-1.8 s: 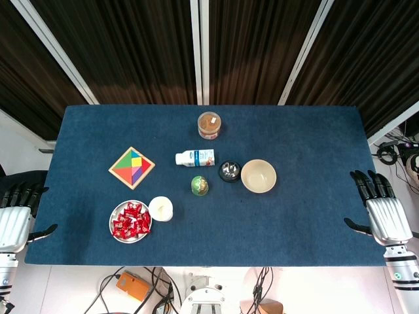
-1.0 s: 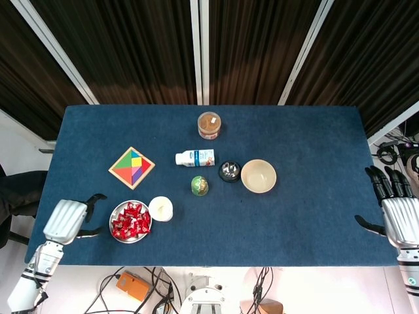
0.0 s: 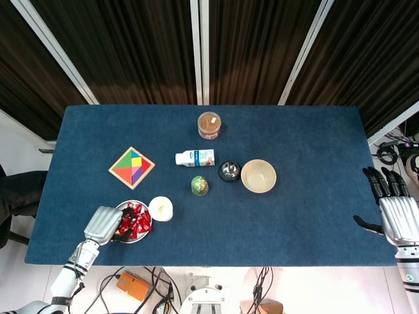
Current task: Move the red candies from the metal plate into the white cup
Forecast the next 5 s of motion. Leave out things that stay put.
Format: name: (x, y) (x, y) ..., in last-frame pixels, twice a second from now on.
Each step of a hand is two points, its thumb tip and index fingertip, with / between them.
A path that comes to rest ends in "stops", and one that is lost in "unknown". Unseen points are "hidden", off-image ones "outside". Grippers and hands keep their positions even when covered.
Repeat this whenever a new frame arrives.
red wrapped candy 1: (124, 227) (120, 223) (128, 214) (149, 204) (160, 208) (164, 213) stops
red wrapped candy 2: (146, 224) (146, 224) (146, 224) (146, 224) (146, 224) (146, 224) (146, 224) (145, 224) (139, 226) (131, 218) (130, 210)
left robot hand: (130, 234)/(132, 213) (124, 228)/(126, 212) (130, 218)/(131, 205) (147, 209)/(148, 197) (149, 210)/(152, 194) (133, 221)/(138, 197) (131, 233)/(135, 211) (143, 234)/(148, 217) (143, 231)/(146, 221) (136, 223)/(139, 212) (136, 215)/(139, 204)
right robot hand: (354, 217)/(363, 169) (357, 214)/(368, 166) (361, 212)/(374, 164) (365, 212)/(380, 163) (366, 212)/(380, 164) (363, 212)/(377, 163) (363, 214)/(377, 165) (365, 215)/(381, 166) stops

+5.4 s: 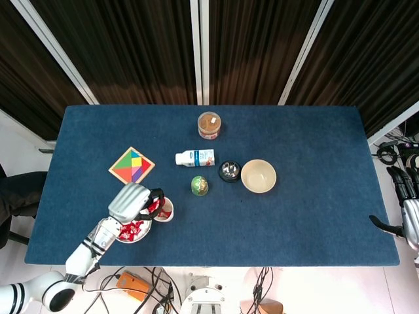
red wrapped candy 2: (154, 206) (157, 208) (154, 207) (154, 209) (158, 211) stops
red wrapped candy 3: hidden hidden hidden hidden (117, 229) (117, 229) (118, 229) (119, 227) (116, 220) (142, 209) (162, 209)
left robot hand: (159, 211)/(162, 200) (162, 212)/(165, 201) (160, 211)/(162, 201) (161, 211)/(162, 200) (144, 211)/(147, 194) (127, 223)/(130, 202) (121, 235)/(124, 216) (124, 232)/(126, 217) (123, 223)/(124, 212) (149, 211)/(149, 200) (149, 216)/(150, 201)

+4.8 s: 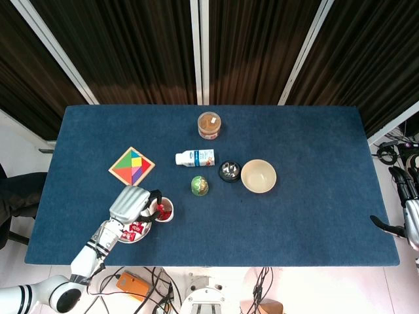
red wrapped candy 4: hidden (117, 221) (118, 221) (118, 220) (118, 218) (123, 214) (141, 207) (156, 206) (160, 209) stops
left robot hand: (158, 213)/(160, 201) (134, 221)/(136, 201) (125, 227)/(127, 206) (123, 227)/(123, 210) (121, 225)/(122, 211) (127, 219)/(128, 206) (147, 209)/(148, 198) (158, 211)/(158, 199) (155, 215)/(155, 199) (132, 219)/(132, 198) (118, 233)/(118, 215)

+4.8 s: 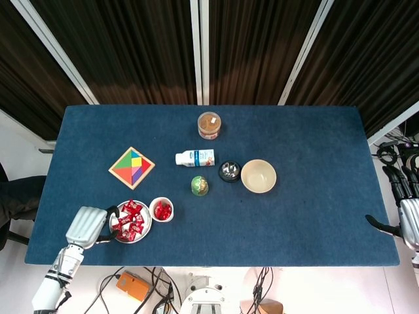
red wrapped candy 5: (118, 230) (117, 229) (118, 228) (120, 222) (130, 207) (159, 208) (164, 210) stops
left robot hand: (117, 232)/(118, 214) (119, 234)/(118, 217) (120, 234)/(118, 219) (123, 228)/(122, 215) (134, 216)/(136, 201) (158, 213)/(160, 200) (145, 218)/(148, 194) (142, 228)/(145, 207) (139, 236)/(142, 219) (139, 235)/(140, 221) (138, 231)/(139, 217)

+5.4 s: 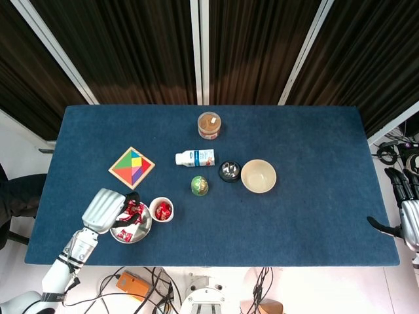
red wrapped candy 6: (135, 209) (158, 207) (161, 211) stops
red wrapped candy 7: (125, 235) (125, 235) (125, 235) (125, 235) (125, 235) (127, 233) (127, 227) (127, 213) (146, 210) (160, 209) (164, 207)
left robot hand: (137, 216)/(139, 202) (158, 213)/(160, 200) (151, 220)/(155, 200) (129, 231)/(133, 212) (119, 242)/(128, 224) (124, 240)/(130, 224) (127, 234)/(131, 220) (127, 221)/(130, 205) (148, 215)/(152, 201) (158, 215)/(162, 201) (154, 216)/(161, 189)

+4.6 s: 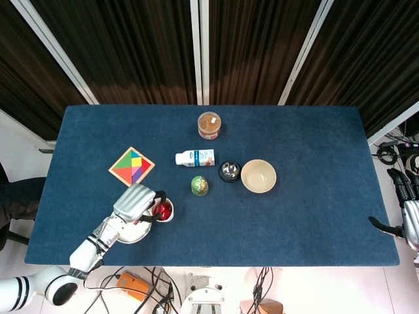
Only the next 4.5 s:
red wrapped candy 8: (137, 218) (137, 218) (137, 218) (136, 218) (132, 222) (128, 222) (125, 222) (123, 213) (156, 207) (160, 209)
left robot hand: (160, 215)/(164, 201) (153, 217)/(160, 186) (130, 226)/(132, 203) (134, 228)/(141, 209) (130, 230)/(135, 213) (127, 230)/(132, 213) (125, 230)/(132, 215) (130, 219)/(132, 205) (156, 212)/(158, 200) (162, 219)/(164, 200)

